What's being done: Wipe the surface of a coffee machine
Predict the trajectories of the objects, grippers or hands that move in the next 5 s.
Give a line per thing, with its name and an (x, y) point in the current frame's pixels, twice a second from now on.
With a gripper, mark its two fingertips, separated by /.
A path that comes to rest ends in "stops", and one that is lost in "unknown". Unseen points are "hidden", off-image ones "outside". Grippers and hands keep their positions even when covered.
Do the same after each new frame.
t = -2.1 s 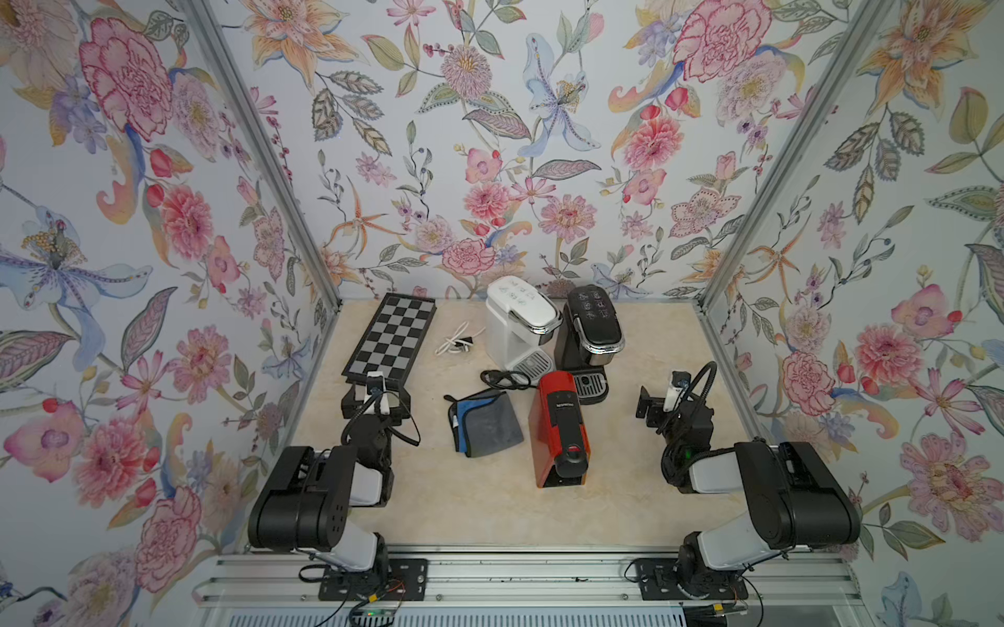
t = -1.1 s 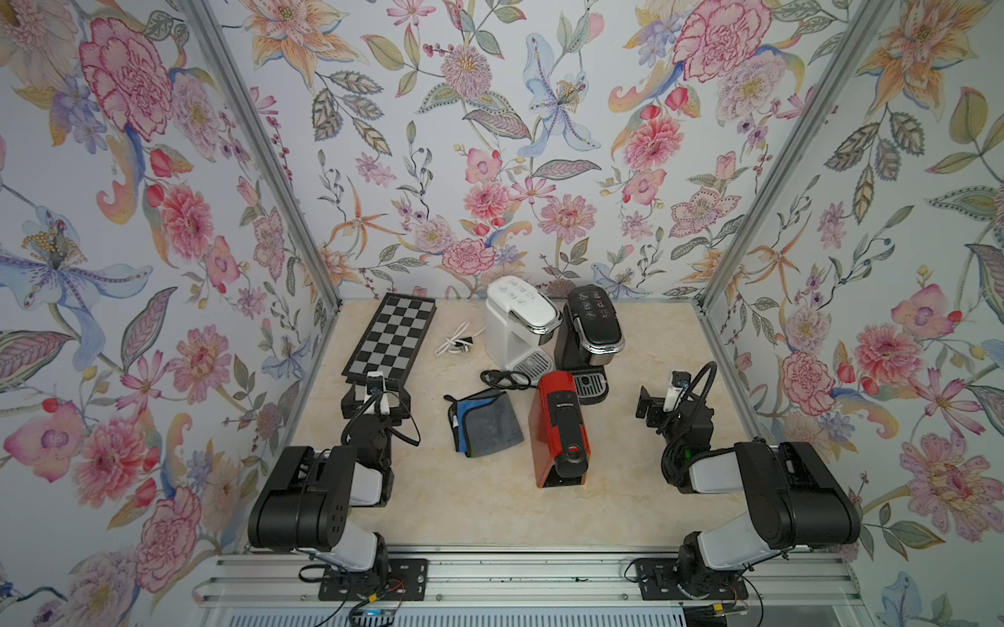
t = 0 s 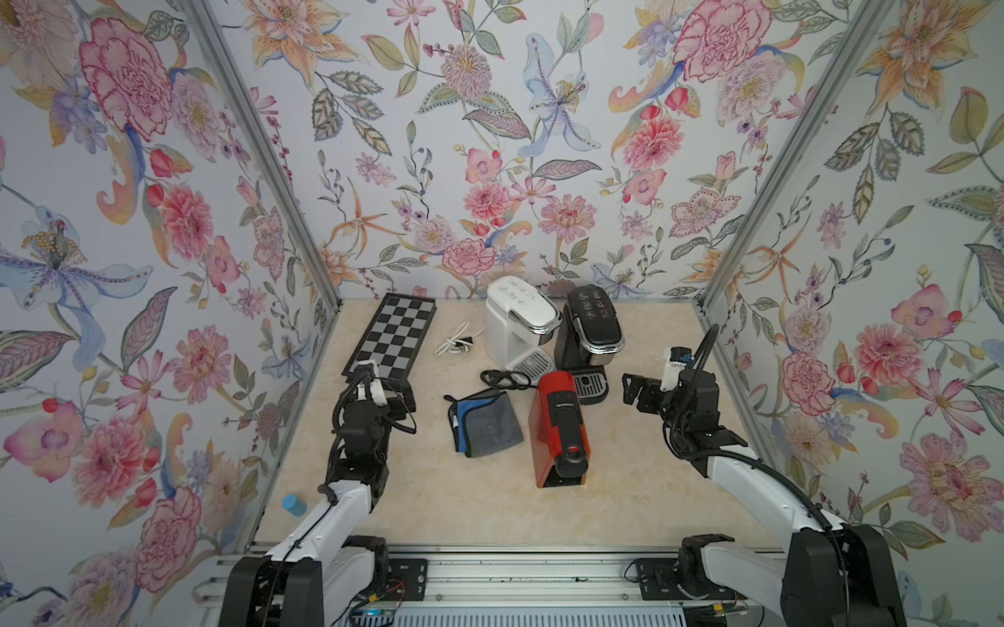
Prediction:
grey and blue cloth: (485, 423) (485, 423) (485, 423) (485, 424) (486, 425) (487, 427) (487, 427) (485, 426) (485, 395) (500, 383) (516, 370)
robot's left gripper: (362, 380)/(405, 375) (448, 389)/(485, 392) (482, 391)/(517, 394) (486, 391)/(517, 394) (476, 390)/(510, 392) (458, 423)/(494, 426) (460, 433)/(488, 433) (473, 433)/(476, 433) (476, 397)/(479, 397) (490, 377)/(493, 378) (512, 370)/(515, 371)
robot's right gripper: (626, 376)/(661, 383) (602, 392)/(636, 394) (594, 401)/(628, 401) (592, 405)/(626, 403) (586, 407)/(620, 405) (586, 407)/(619, 404) (586, 407)/(620, 404) (586, 403)/(619, 400) (575, 389)/(608, 383) (537, 396)/(559, 381) (527, 391)/(540, 378)

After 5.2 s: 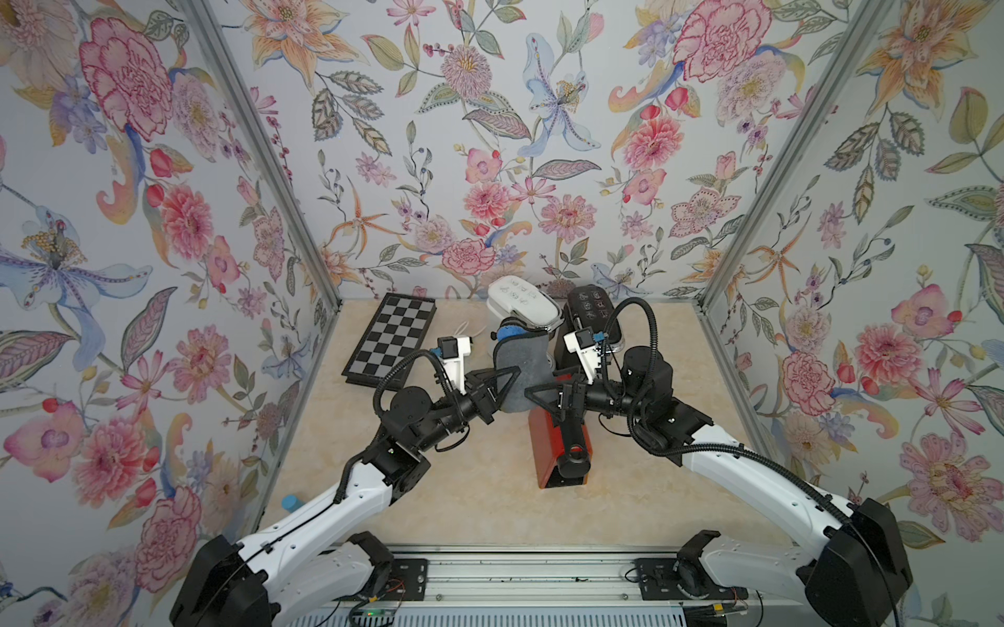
grey and blue cloth: (522, 365) (529, 364) (565, 376) (614, 390) (617, 400) (598, 403) (594, 399) (597, 396) (593, 415) (585, 426) (559, 445)
red coffee machine: (559, 429) (559, 429) (559, 429) (559, 429) (561, 429) (562, 429) (562, 429) (561, 429) (553, 429) (546, 429) (524, 429)
robot's left gripper: (516, 368)/(518, 369) (522, 367)/(524, 368) (514, 366)/(526, 370) (514, 385)/(527, 387) (528, 408)/(542, 410) (536, 412)/(550, 414) (536, 412)/(550, 414) (536, 410)/(550, 412) (537, 407)/(550, 409) (532, 401)/(546, 402) (517, 391)/(533, 390)
robot's right gripper: (526, 392)/(540, 379) (534, 389)/(540, 384) (573, 379)/(573, 379) (634, 387)/(635, 387) (613, 414)/(614, 414) (594, 413)/(595, 412) (573, 397)/(575, 396) (591, 412)/(592, 412) (582, 428)/(583, 428) (571, 435)/(572, 435) (548, 450)/(549, 450)

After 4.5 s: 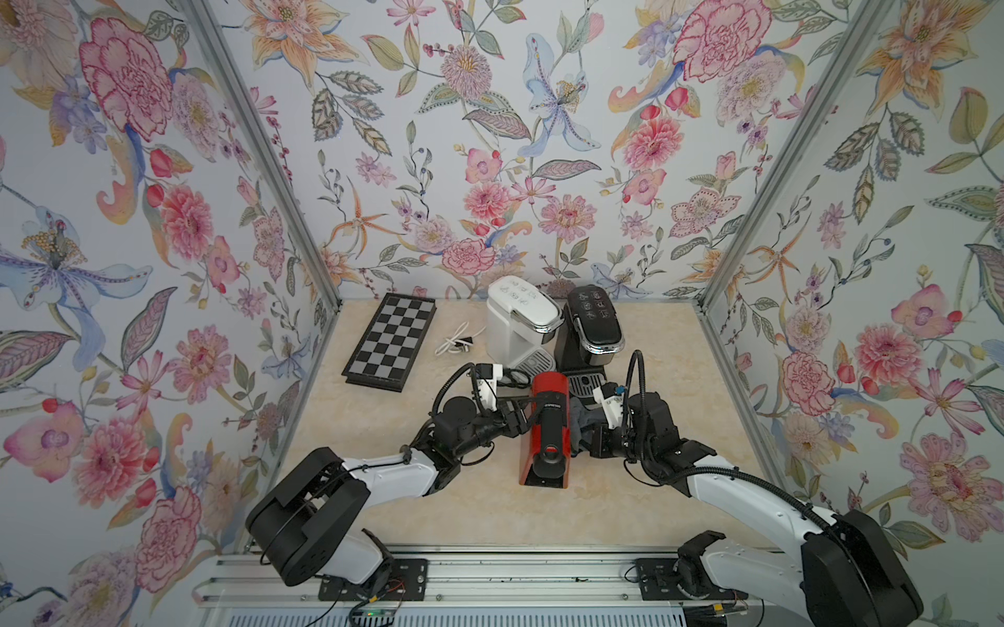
grey and blue cloth: (585, 426) (559, 445) (557, 440) (562, 409) (563, 390) (564, 388) (564, 413) (559, 437) (551, 461) (547, 467) (551, 451)
red coffee machine: (546, 429) (524, 429) stops
robot's left gripper: (532, 401)/(546, 402) (517, 391)/(533, 390) (514, 393)/(531, 393) stops
robot's right gripper: (571, 435)/(572, 435) (548, 450)/(549, 450) (543, 444)/(544, 443) (554, 405)/(555, 405) (546, 398)/(547, 398) (550, 393)/(551, 393) (554, 406)/(555, 406) (549, 447)/(550, 447) (538, 473)/(539, 472) (528, 484)/(529, 483) (547, 449)/(548, 449)

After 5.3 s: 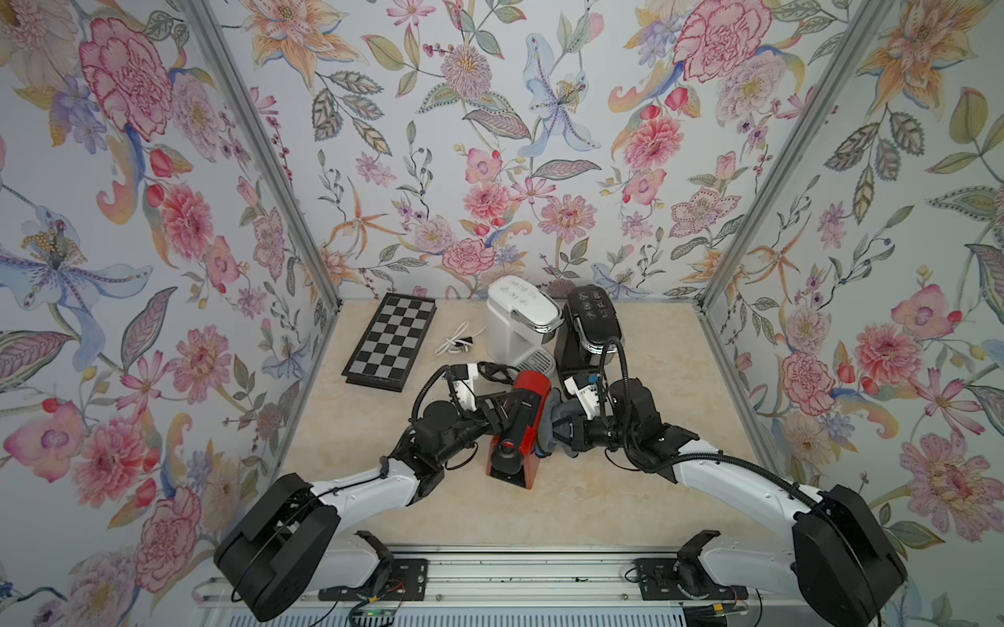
grey and blue cloth: (559, 425) (536, 420) (522, 424) (524, 406) (535, 381) (544, 371) (548, 372) (551, 381) (551, 387) (552, 401) (556, 409)
robot's left gripper: (508, 396)/(524, 395) (507, 397)/(523, 396) (481, 402)/(497, 400) (481, 407)/(497, 405) (485, 408)/(501, 406) (486, 412)/(502, 410) (487, 412)/(502, 410) (486, 412)/(502, 410) (486, 413)/(501, 411) (482, 413)/(498, 411) (478, 417)/(494, 415)
robot's right gripper: (545, 429)/(546, 429) (532, 421)/(533, 420) (515, 430)/(516, 428) (518, 404)/(519, 403) (528, 379)/(530, 379) (533, 365)/(534, 365) (539, 367)/(539, 367) (533, 379)/(534, 379) (531, 382)/(532, 382) (529, 395)/(530, 394) (532, 406)/(534, 406)

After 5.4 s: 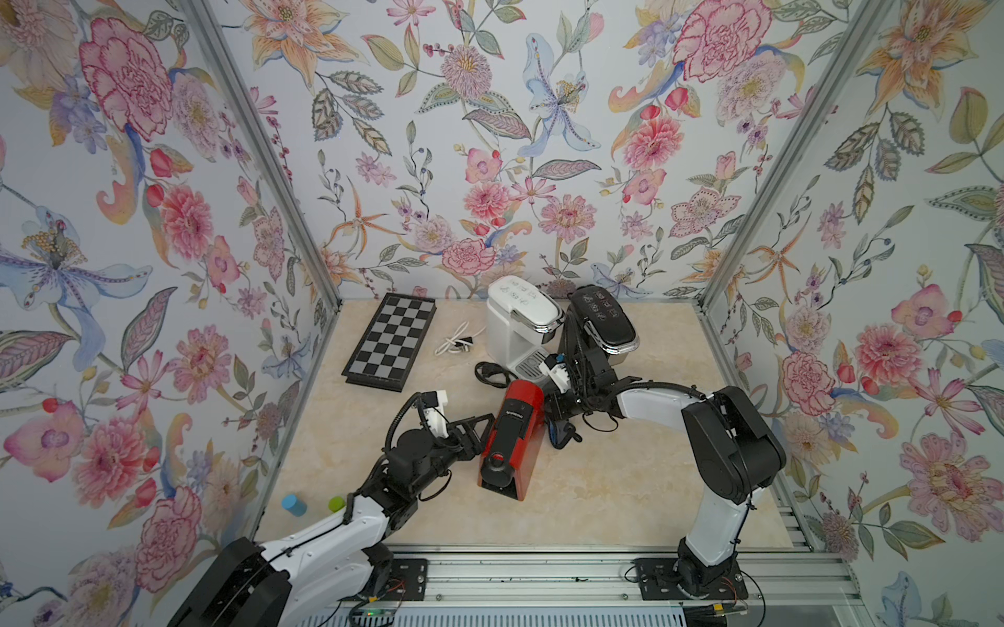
grey and blue cloth: (560, 415) (560, 408) (546, 390) (537, 410) (536, 428) (535, 422) (536, 393) (535, 390) (534, 396) (531, 398) (515, 393)
robot's left gripper: (476, 419)/(492, 417) (477, 419)/(492, 416) (473, 417)/(488, 417) (490, 432)/(504, 437) (510, 412)/(526, 417) (506, 408)/(525, 412) (501, 405)/(524, 413) (513, 379)/(534, 390) (532, 381)/(549, 397) (539, 383)/(546, 390) (518, 378)/(519, 379)
robot's right gripper: (534, 410)/(536, 410) (536, 397)/(537, 397) (540, 388)/(541, 388) (540, 419)/(540, 418) (539, 440)/(539, 439) (535, 433)/(536, 432) (537, 393)/(537, 392) (538, 390)/(538, 389) (535, 401)/(535, 400) stops

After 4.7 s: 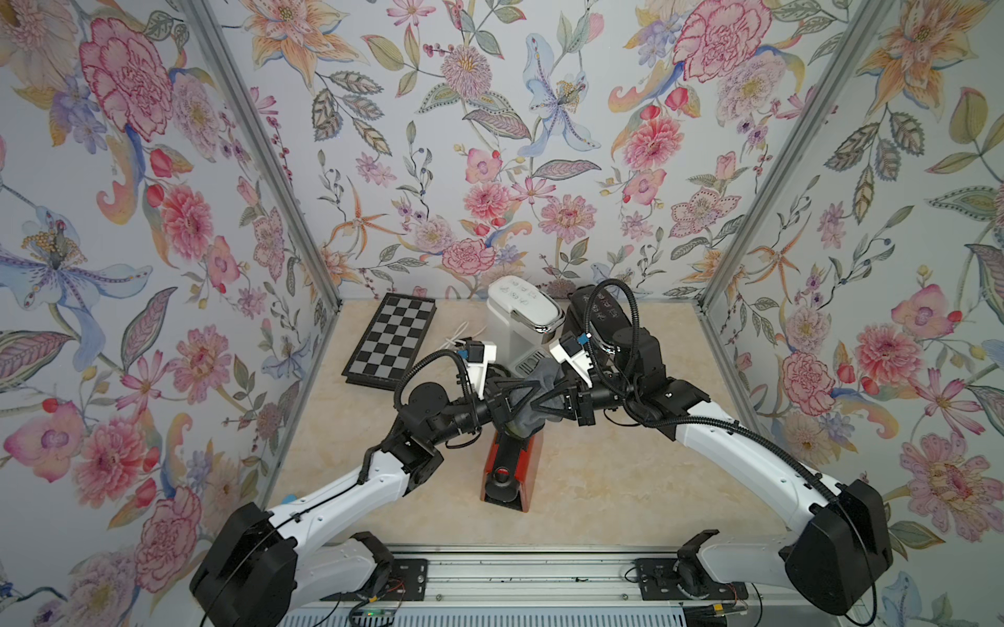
grey and blue cloth: (530, 398) (503, 391) (482, 406) (480, 428) (484, 431) (482, 438) (482, 452) (482, 467) (484, 481) (490, 494) (496, 500)
red coffee machine: (511, 450) (511, 450) (511, 449) (512, 449) (513, 450) (513, 450) (515, 451) (518, 452) (523, 455) (530, 459) (533, 461)
coiled black power cord: (493, 378) (493, 378) hidden (493, 378) (493, 378) (493, 378) (491, 379) (488, 380) (483, 384) (475, 390) (471, 393)
robot's left gripper: (536, 381)/(538, 383) (501, 374)/(503, 375) (479, 399)/(481, 400) (488, 413)/(490, 414) (491, 416)/(493, 417) (490, 421)/(492, 422) (489, 436)/(491, 436) (490, 448)/(492, 449) (500, 471)/(501, 471) (508, 479)/(510, 480) (518, 485)/(520, 487)
robot's right gripper: (532, 405)/(532, 404) (537, 406)/(538, 397) (535, 414)/(540, 408) (524, 410)/(530, 404) (513, 409)/(518, 402) (512, 407)/(517, 400) (513, 404)/(519, 397) stops

